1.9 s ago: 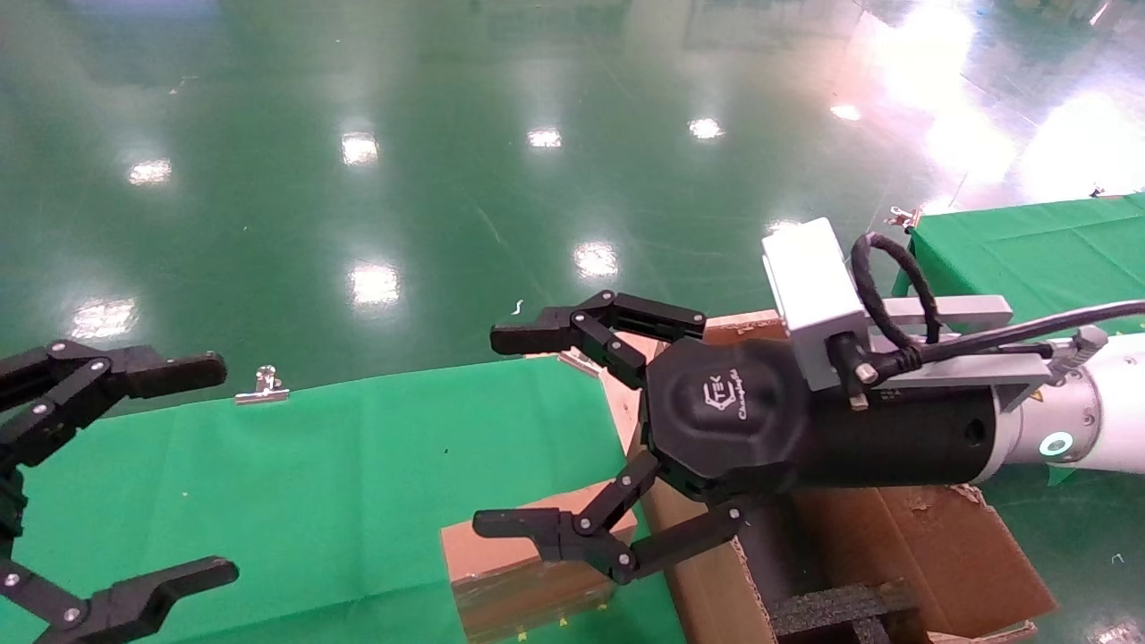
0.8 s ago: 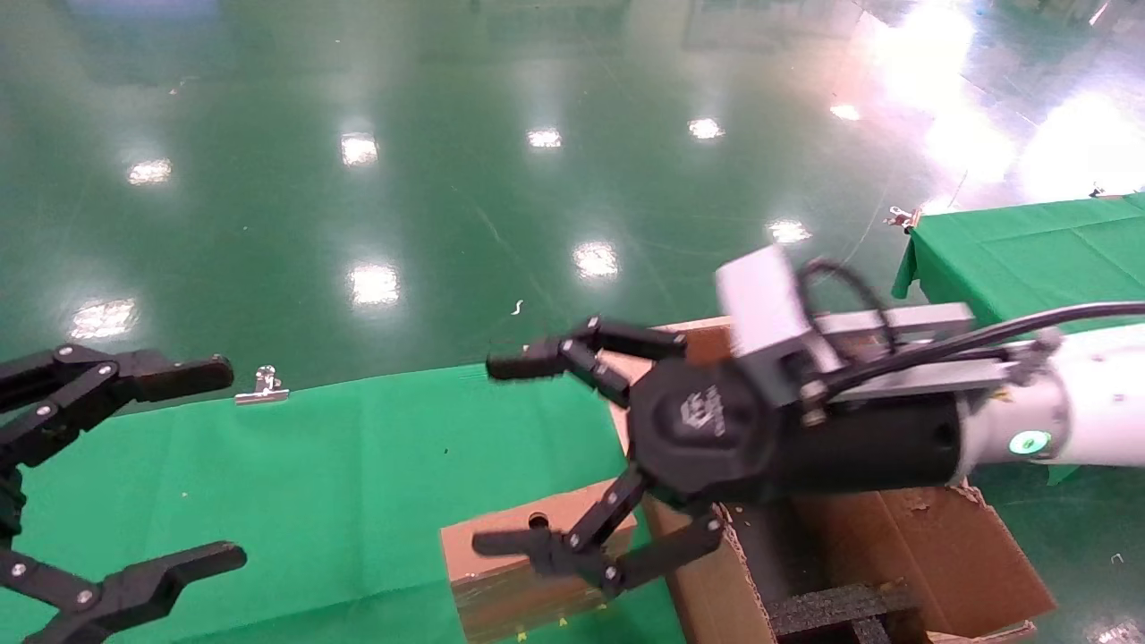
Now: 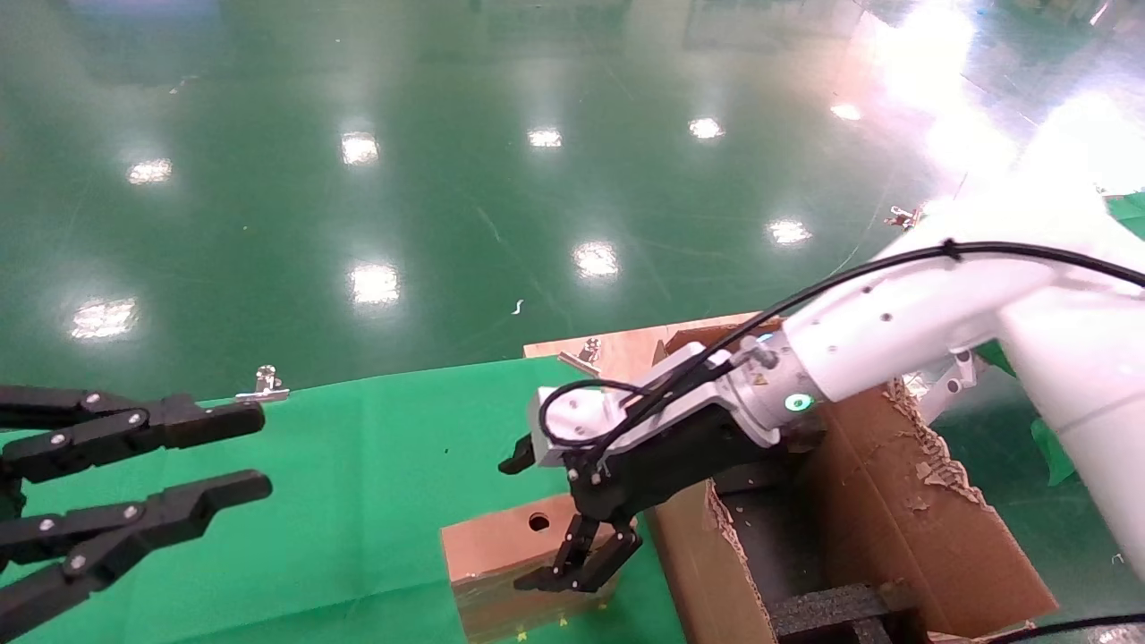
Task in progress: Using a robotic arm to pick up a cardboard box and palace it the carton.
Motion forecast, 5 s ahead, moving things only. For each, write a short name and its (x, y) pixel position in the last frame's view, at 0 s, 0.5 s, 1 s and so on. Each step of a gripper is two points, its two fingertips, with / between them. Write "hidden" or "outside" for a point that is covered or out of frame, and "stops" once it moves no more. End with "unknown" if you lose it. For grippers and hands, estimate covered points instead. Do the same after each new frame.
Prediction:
small brown cardboard box: (537, 562) (537, 562) (537, 562) (537, 562) (540, 569) (536, 394) (607, 295) (786, 322) (908, 409) (896, 415) (902, 427)
robot's left gripper: (121, 531)/(119, 455) (128, 500)/(127, 481) (128, 496)/(127, 483) (124, 522)/(121, 461) (102, 571)/(99, 430) (78, 603)/(78, 414) stops
robot's right gripper: (522, 576)/(508, 484) (555, 584)/(525, 502) (557, 580)/(525, 502) (550, 576)/(525, 513) (534, 552)/(523, 521) (517, 393)/(511, 372) (591, 272)/(587, 250) (803, 300)/(802, 281) (914, 387)/(914, 368) (905, 392)/(907, 376) (902, 392)/(911, 383)

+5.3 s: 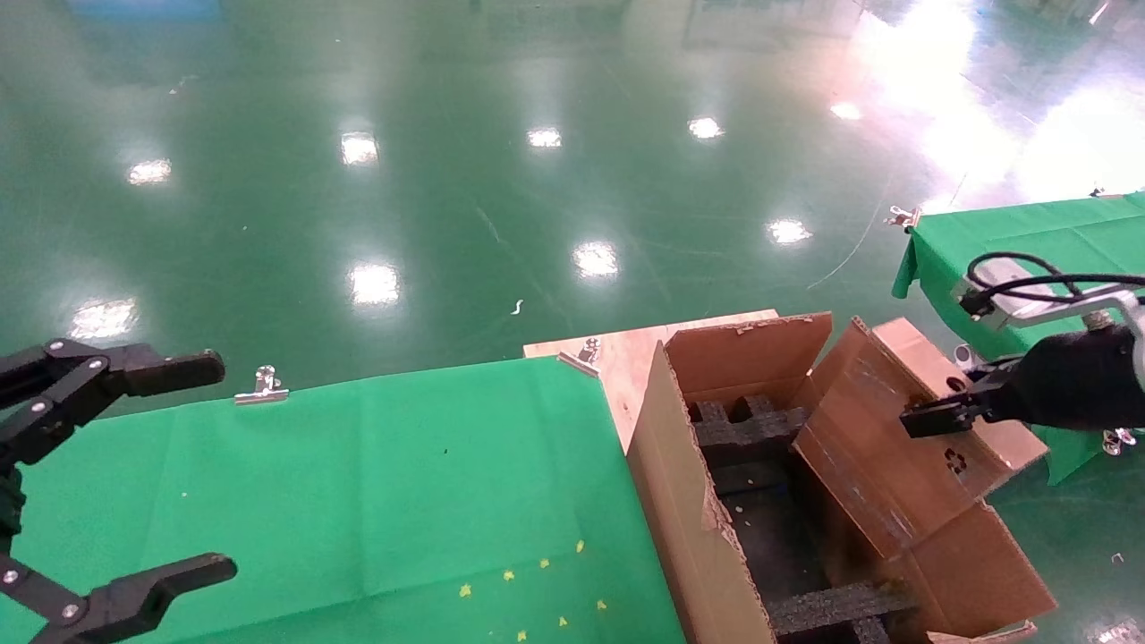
small brown cardboard box: (918, 438) (927, 476) (911, 480) (896, 485) (881, 492) (866, 507) (858, 520) (855, 522) (846, 524) (832, 526) (832, 526)
robot's right gripper: (913, 406)/(924, 400) (928, 429)/(940, 425) (935, 415)/(947, 412) (905, 429)/(917, 426) (880, 456)/(892, 453) (857, 490)/(867, 487) (849, 516)/(859, 512) (844, 517)/(854, 514) (842, 496)/(863, 489) (802, 399)/(846, 384) (729, 245)/(789, 226)

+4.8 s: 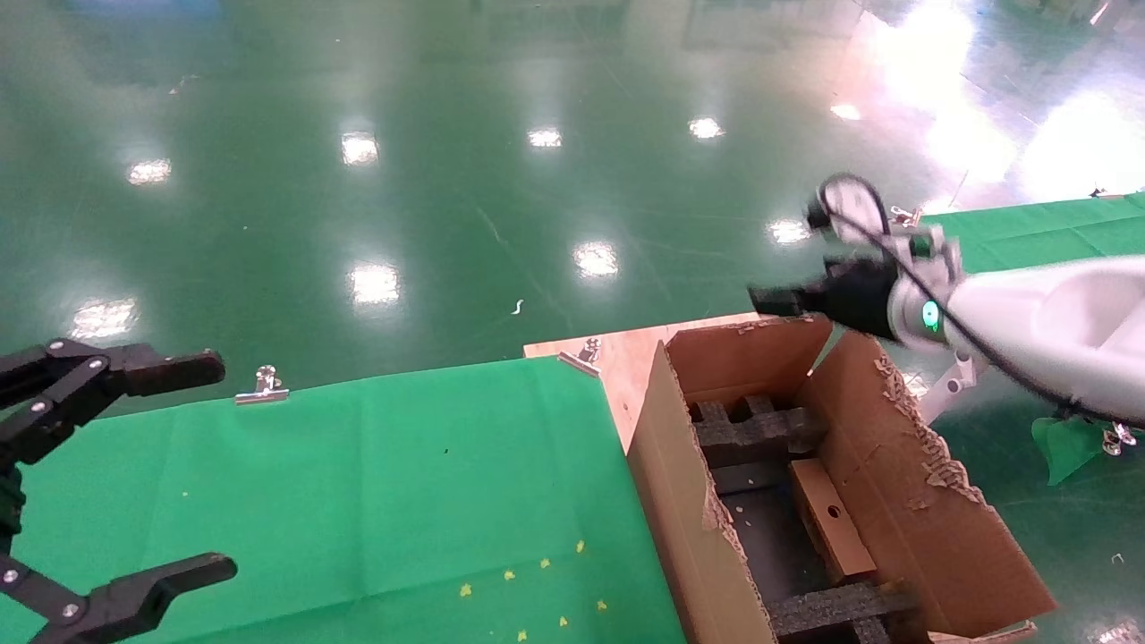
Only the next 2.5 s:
robot's right gripper: (755, 300)/(809, 281) (717, 219)/(780, 200) (698, 277)/(756, 256) (633, 361)/(683, 331) (547, 432)/(586, 378) (487, 486)/(506, 371)

